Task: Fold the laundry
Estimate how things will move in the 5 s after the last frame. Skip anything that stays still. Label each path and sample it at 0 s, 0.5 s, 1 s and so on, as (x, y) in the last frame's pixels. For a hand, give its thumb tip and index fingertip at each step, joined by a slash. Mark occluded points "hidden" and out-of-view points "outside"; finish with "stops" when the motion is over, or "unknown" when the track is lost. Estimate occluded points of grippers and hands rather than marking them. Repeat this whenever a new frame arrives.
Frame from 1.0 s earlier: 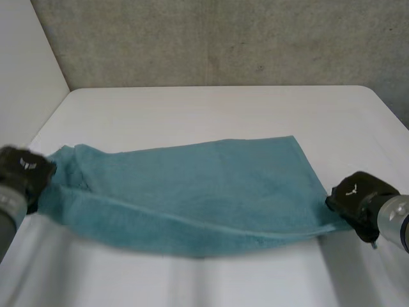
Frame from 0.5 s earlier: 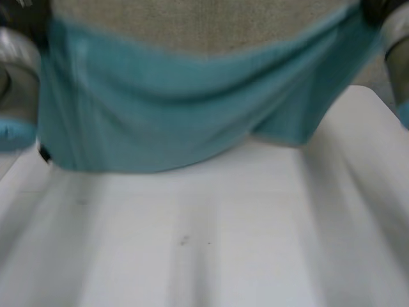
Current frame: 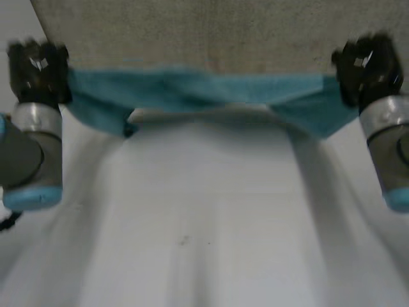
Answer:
teal towel: (206, 95) (215, 166) (222, 169) (229, 171) (227, 174) (227, 174) (231, 174) (248, 177) (260, 184) stops
left black robot hand: (68, 96)/(67, 72) (63, 189)/(69, 170) (86, 166)/(91, 149) (108, 143)/(112, 128) (97, 149)/(104, 108) (77, 155)/(82, 100) (83, 175)/(85, 124) (84, 176)/(87, 125) (84, 176)/(87, 124) (92, 178)/(96, 126) (101, 181)/(107, 127)
right black robot hand: (347, 98)/(337, 74) (392, 180)/(379, 161) (370, 164)/(360, 147) (347, 149)/(341, 134) (361, 163)/(350, 126) (380, 182)/(367, 134) (380, 201)/(372, 174) (380, 183)/(374, 165) (243, 153)/(220, 124) (246, 152)/(229, 121) (283, 158)/(279, 127)

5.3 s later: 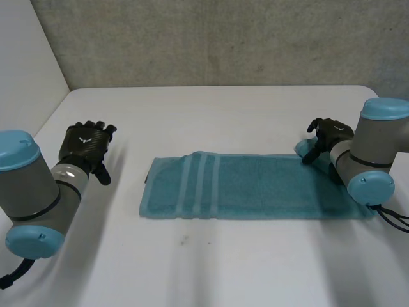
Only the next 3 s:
teal towel: (258, 185) (258, 185) (233, 180) (232, 181) (231, 182) (224, 183) (196, 186)
left black robot hand: (107, 182)/(113, 129) (107, 185)/(114, 130) (104, 182)/(110, 127) (124, 189)/(129, 136) (143, 196)/(149, 144) (154, 197)/(159, 144) (132, 171)/(135, 111)
right black robot hand: (305, 161)/(309, 130) (311, 150)/(311, 138) (206, 131)/(202, 117) (245, 151)/(238, 134) (284, 170)/(275, 150) (297, 186)/(284, 159) (209, 190)/(184, 138)

